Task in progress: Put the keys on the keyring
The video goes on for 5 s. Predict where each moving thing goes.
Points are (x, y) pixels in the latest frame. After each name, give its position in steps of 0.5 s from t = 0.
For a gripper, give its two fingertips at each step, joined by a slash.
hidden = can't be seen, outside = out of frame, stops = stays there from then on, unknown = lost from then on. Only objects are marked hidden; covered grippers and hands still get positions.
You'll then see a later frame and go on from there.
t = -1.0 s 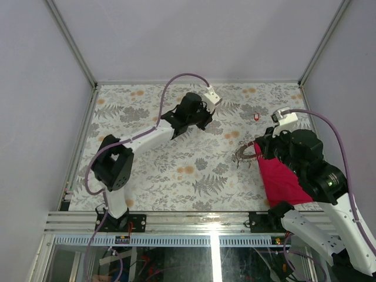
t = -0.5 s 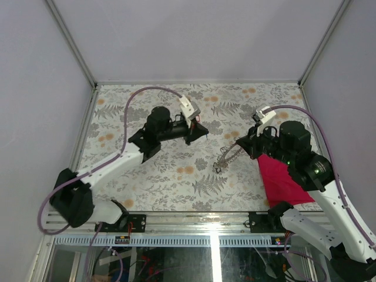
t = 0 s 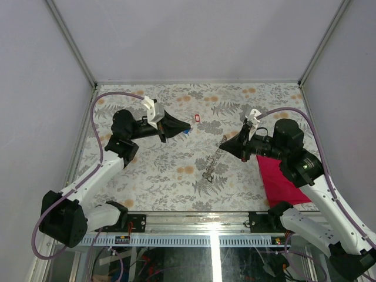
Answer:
large metal keyring: (215, 158) (213, 156) (214, 155) (213, 157) (212, 159) (210, 162) (210, 165) (209, 162) stops
key with blue tag: (187, 131) (190, 137) (195, 143) (200, 147) (202, 149) (203, 151) (205, 152) stops
robot's left gripper: (191, 125)/(191, 125) (191, 133)/(191, 133) (197, 139)/(197, 139) (199, 146)/(199, 146) (204, 147)/(204, 147) (204, 149)/(204, 149) stops
robot's right gripper: (220, 146)/(220, 146) (217, 146)/(217, 146) (216, 144)/(216, 144) (219, 145)/(219, 145) (215, 151)/(215, 151) (211, 155)/(211, 155) (211, 153)/(211, 153) stops

